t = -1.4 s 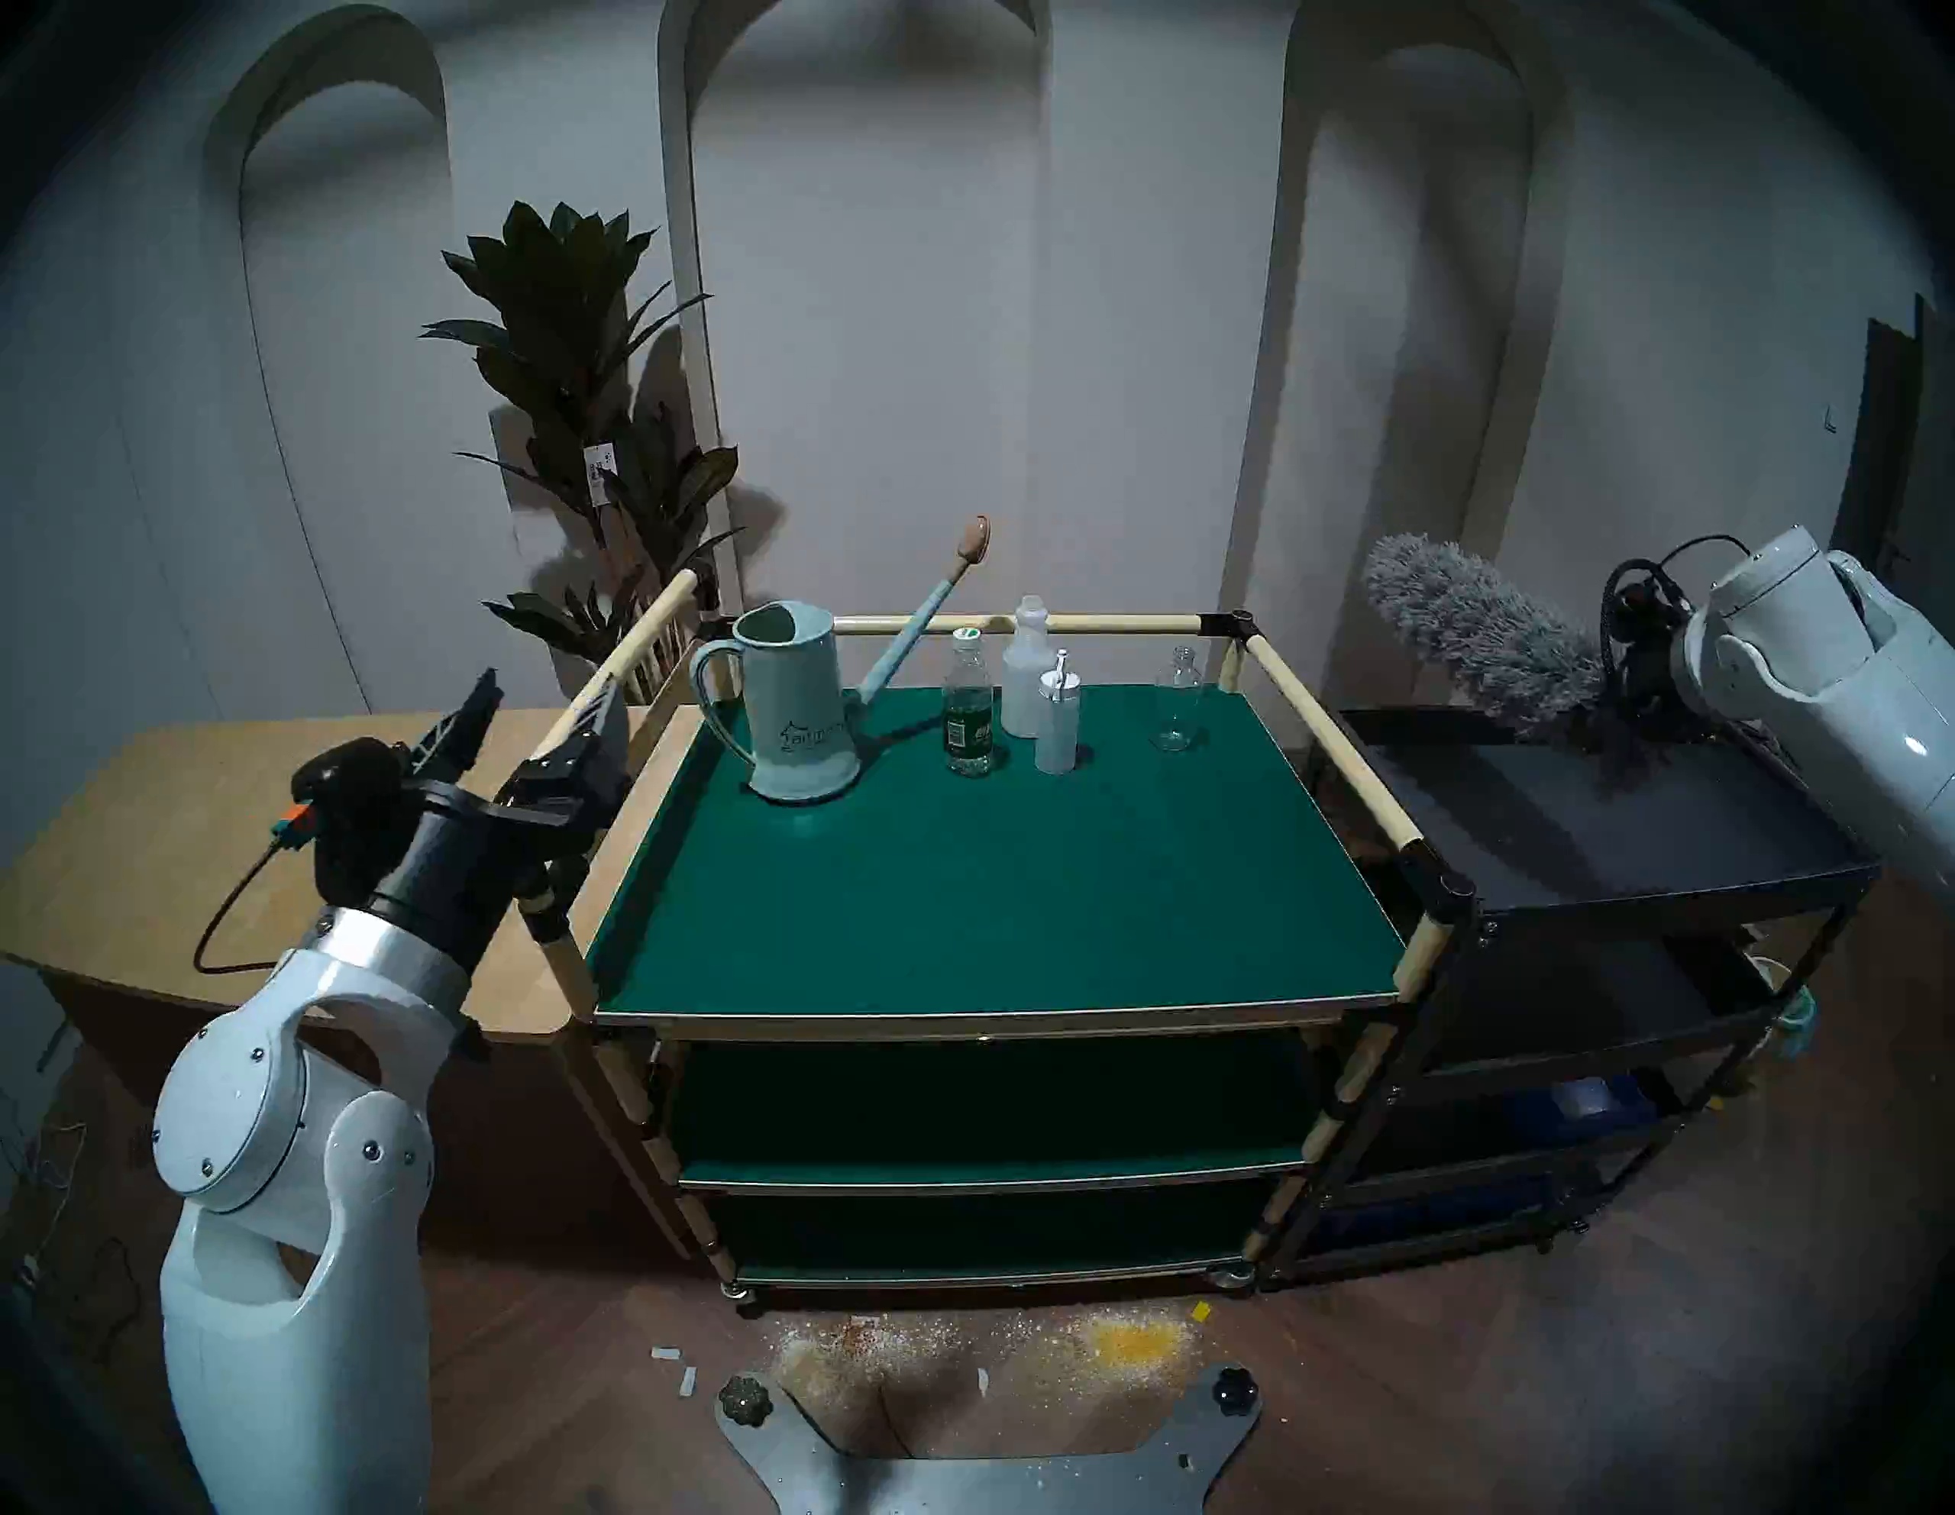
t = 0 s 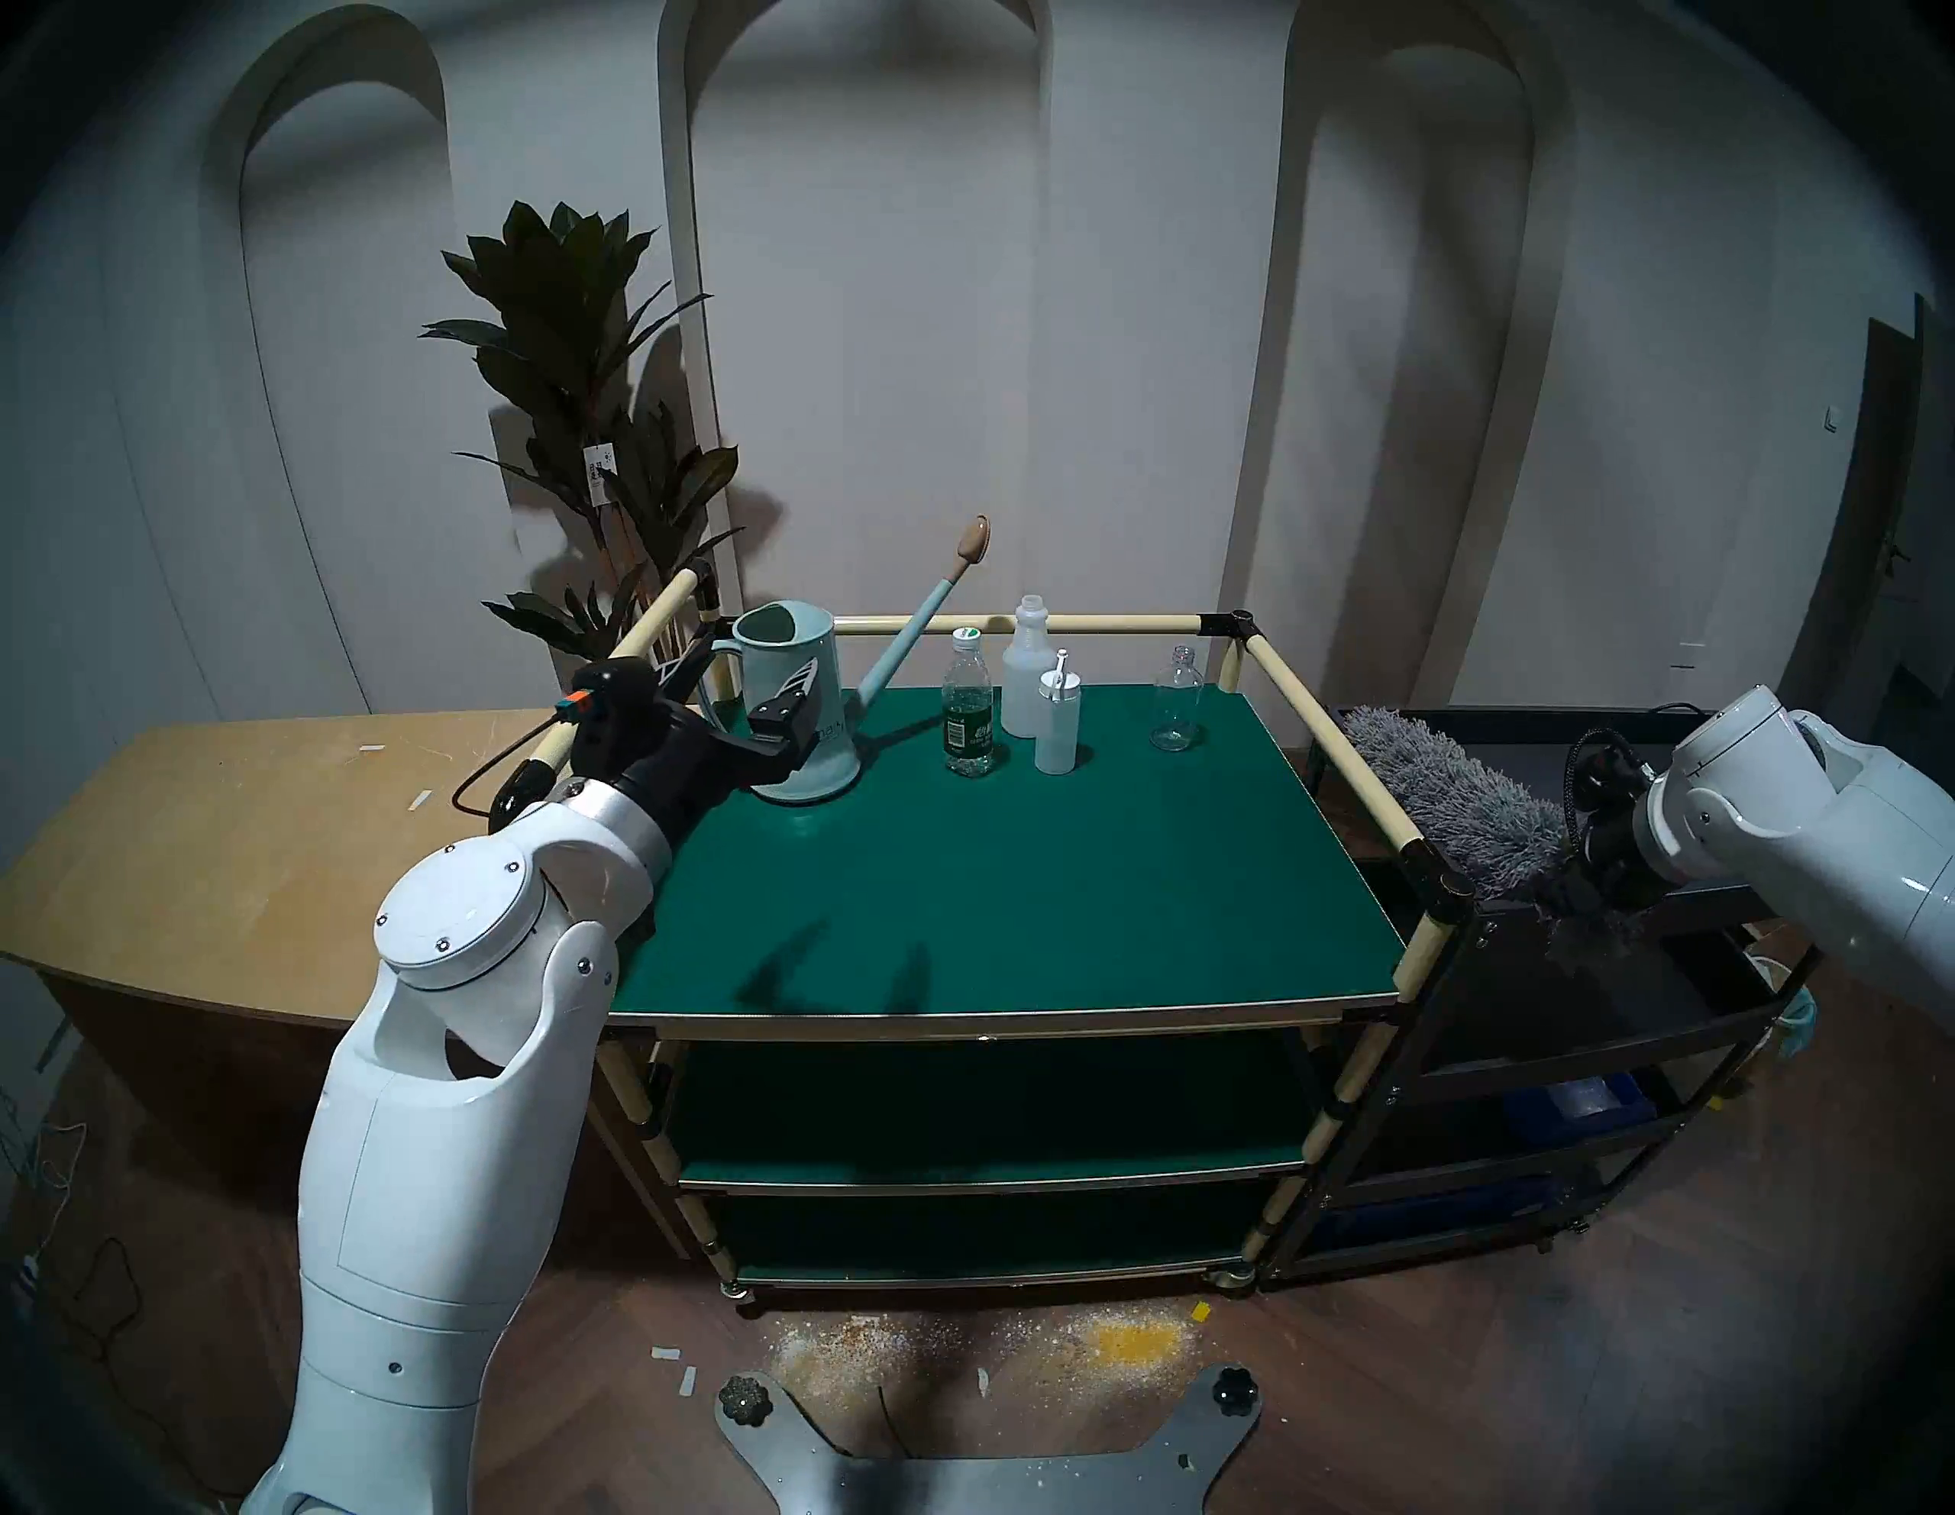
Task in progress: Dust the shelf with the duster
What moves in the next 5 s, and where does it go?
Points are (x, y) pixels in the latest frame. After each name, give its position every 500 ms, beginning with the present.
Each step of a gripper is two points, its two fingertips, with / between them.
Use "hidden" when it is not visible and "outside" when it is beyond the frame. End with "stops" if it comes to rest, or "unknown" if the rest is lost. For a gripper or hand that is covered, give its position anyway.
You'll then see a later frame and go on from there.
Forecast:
robot's left gripper: (708, 656)/(802, 664) (729, 632)/(821, 639) (752, 610)/(841, 616) (770, 591)/(857, 600) (770, 571)/(857, 581) (775, 564)/(862, 574) (759, 563)/(846, 570) (754, 572)/(841, 576) (730, 603)/(819, 603) (731, 637)/(822, 641) (727, 666)/(814, 670)
robot's right gripper: (1546, 890)/(1543, 892) (1541, 885)/(1537, 887) (1538, 882)/(1535, 884) (1568, 869)/(1494, 884) (1601, 820)/(1514, 831) (1608, 811)/(1520, 821) (1562, 795)/(1478, 794) (1516, 777)/(1438, 767) (1469, 733)/(1394, 715) (1406, 759)/(1330, 737) (1357, 746)/(1279, 730)

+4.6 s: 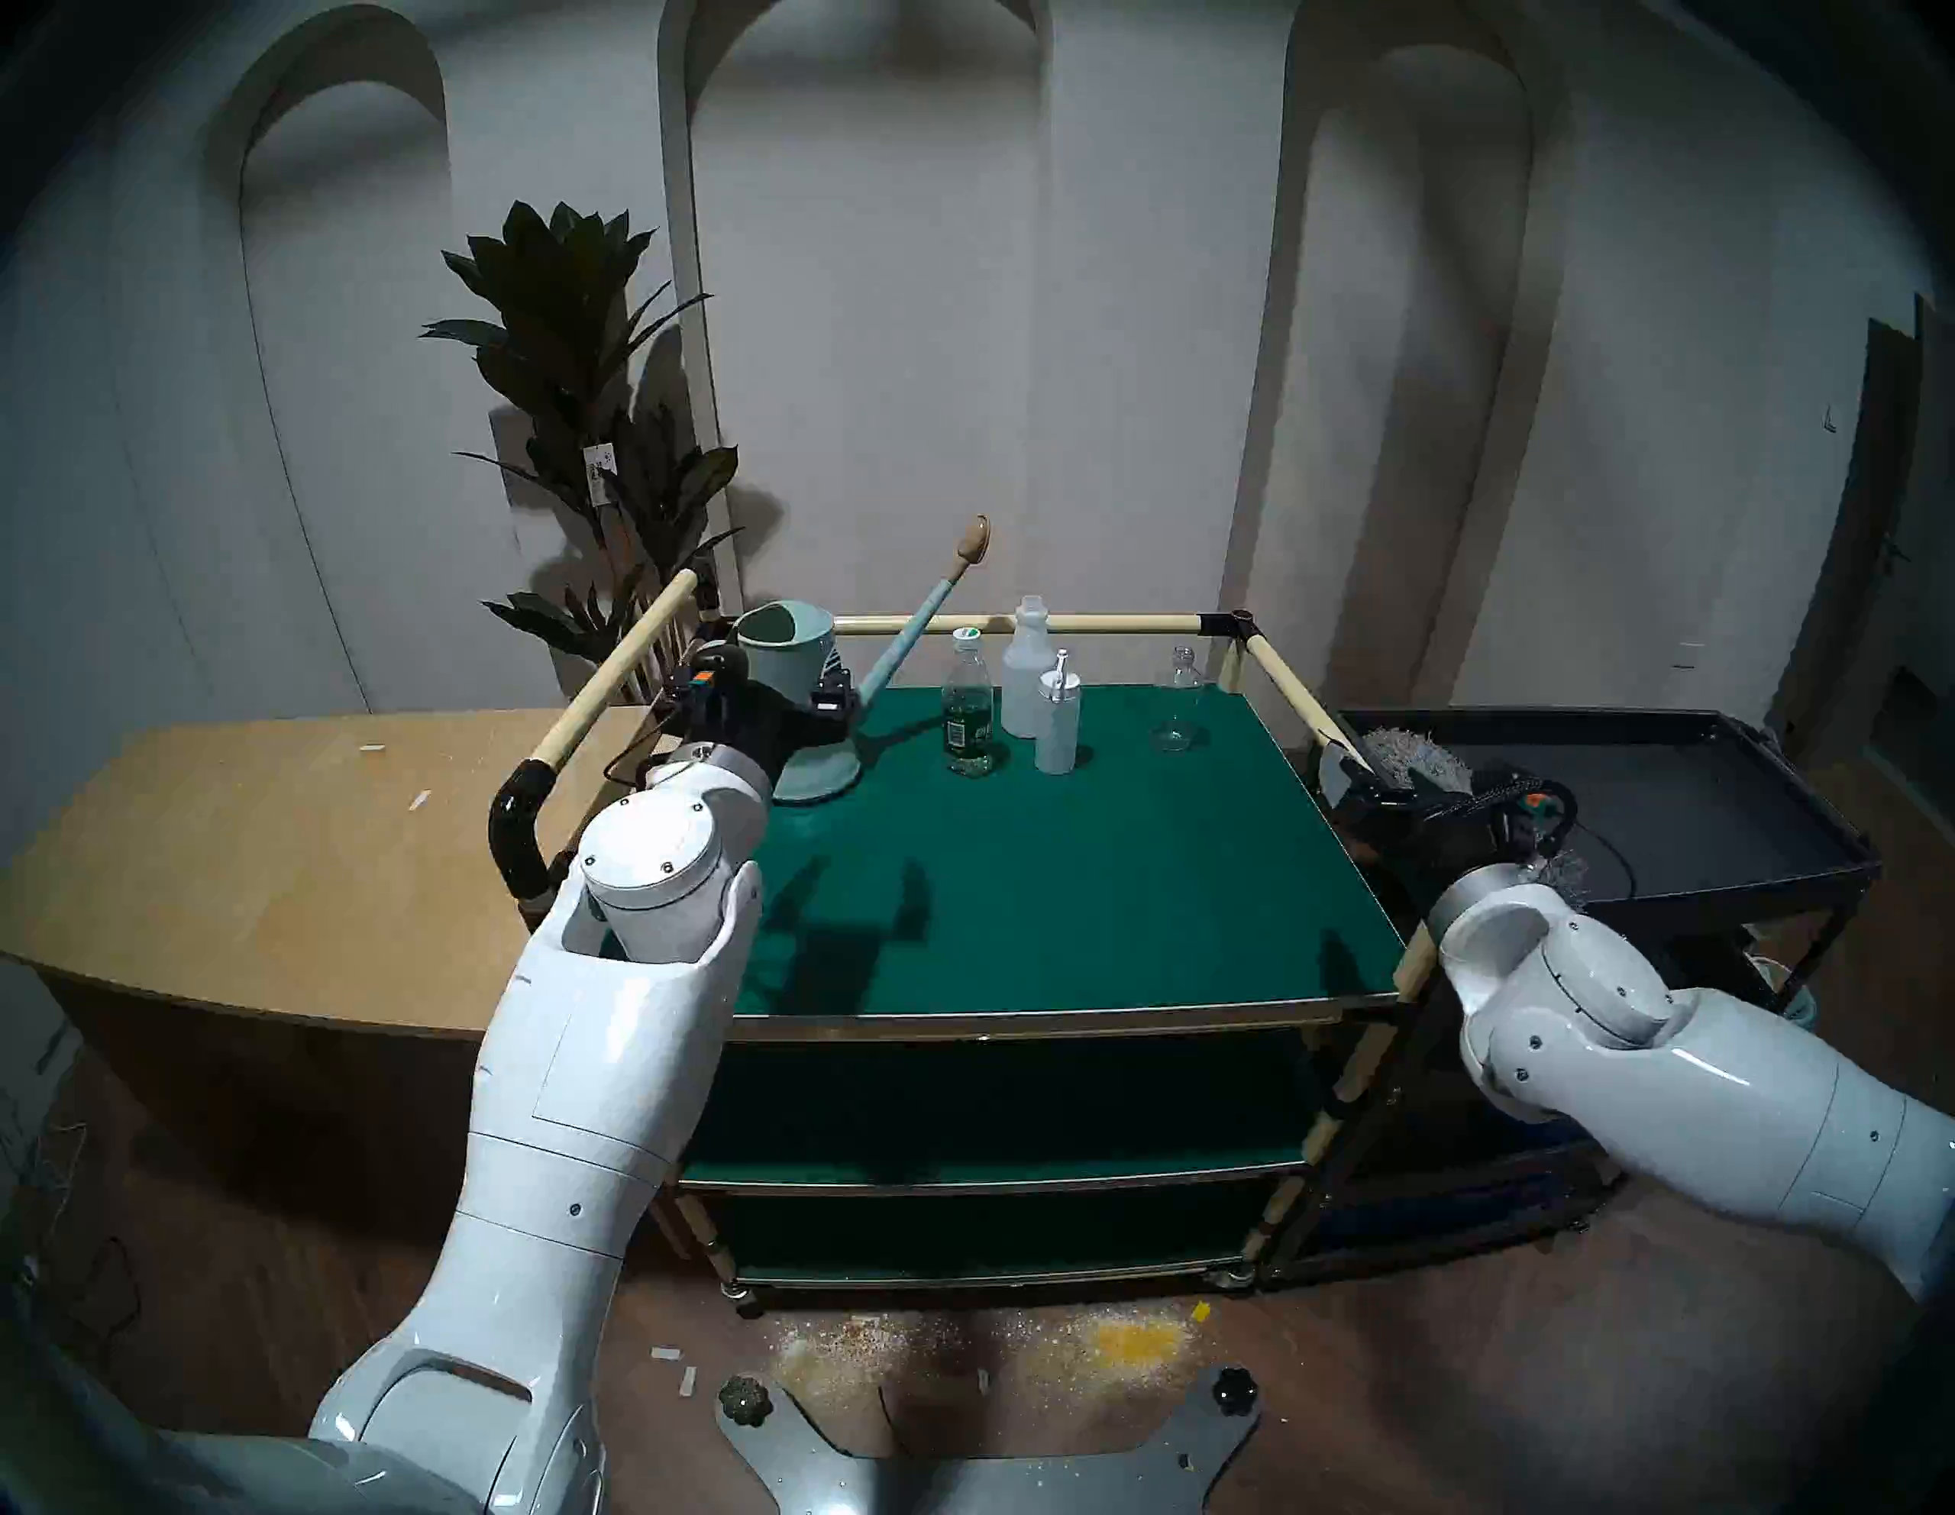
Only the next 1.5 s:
robot's left gripper: (732, 645)/(822, 649) (726, 667)/(814, 670) (730, 680)/(816, 684) (730, 689)/(815, 693)
robot's right gripper: (1392, 765)/(1317, 742) (1347, 731)/(1267, 720) (1272, 697)/(1189, 710) (1238, 682)/(1157, 697)

